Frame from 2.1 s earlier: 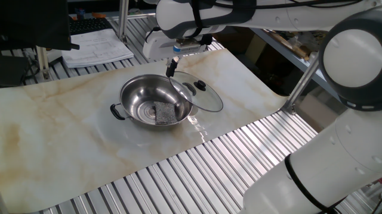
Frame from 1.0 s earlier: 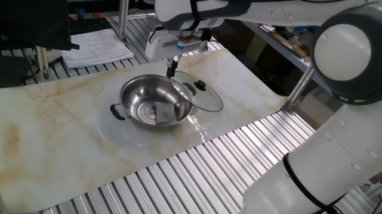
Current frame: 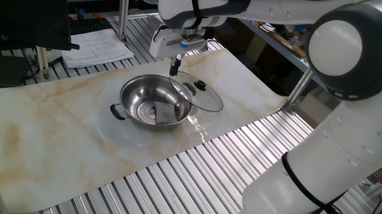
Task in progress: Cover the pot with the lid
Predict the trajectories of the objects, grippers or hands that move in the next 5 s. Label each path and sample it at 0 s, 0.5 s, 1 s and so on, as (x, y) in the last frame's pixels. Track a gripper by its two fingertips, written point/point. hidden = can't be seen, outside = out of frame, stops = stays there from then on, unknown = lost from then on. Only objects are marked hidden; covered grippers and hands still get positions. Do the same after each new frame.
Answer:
gripper: (173, 75)/(173, 75) (174, 75)/(174, 75) (182, 72)/(182, 72) (188, 71)/(188, 71) (186, 81)/(186, 81) (182, 78)/(182, 78) (182, 66)/(182, 66) (184, 58)/(184, 58) (183, 61)/(183, 61) stops

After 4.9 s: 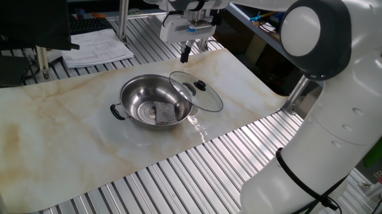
gripper: (184, 62)/(184, 62) (184, 62)/(184, 62) (184, 62)/(184, 62) (184, 62)/(184, 62) (185, 62)/(184, 62) (187, 58)/(187, 58) (193, 57)/(193, 57) (198, 58)/(198, 58) (203, 63)/(203, 63) (204, 71)/(204, 71) (206, 77)/(206, 77)

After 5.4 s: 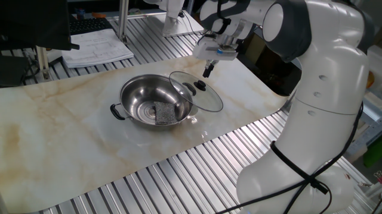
gripper: (205, 77)/(205, 77) (205, 77)/(205, 77) (204, 77)/(204, 77) (208, 78)/(208, 78) (207, 78)/(207, 78) (204, 77)/(204, 77) (204, 77)/(204, 77) (204, 77)/(204, 77) (204, 77)/(204, 77) (210, 80)/(196, 79) (208, 82)/(195, 81)

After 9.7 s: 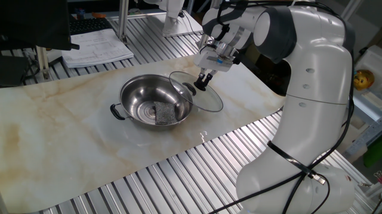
glass lid with black knob: (196, 92) (196, 91) (194, 88) (188, 89) (183, 90) (179, 93) (180, 93) (180, 93) (180, 93) (178, 94) (167, 97)
gripper: (206, 87)/(193, 86) (202, 85)/(197, 84) (200, 83)/(195, 82) (197, 80)/(190, 80) (189, 82)/(182, 82) (185, 85)/(178, 85) (185, 85)/(178, 86) (186, 85)/(179, 86) (186, 85)/(179, 86) (184, 85)/(177, 87) (175, 87)/(167, 88)

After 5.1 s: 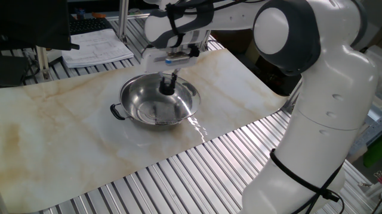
glass lid with black knob: (165, 97) (159, 99) (153, 99) (154, 96) (155, 96) stops
gripper: (171, 88)/(163, 90) (160, 92)/(152, 94) (161, 88)/(152, 89) (160, 87)/(152, 88) (161, 87)/(153, 88) (164, 87)/(156, 89) (163, 90)/(155, 91) stops

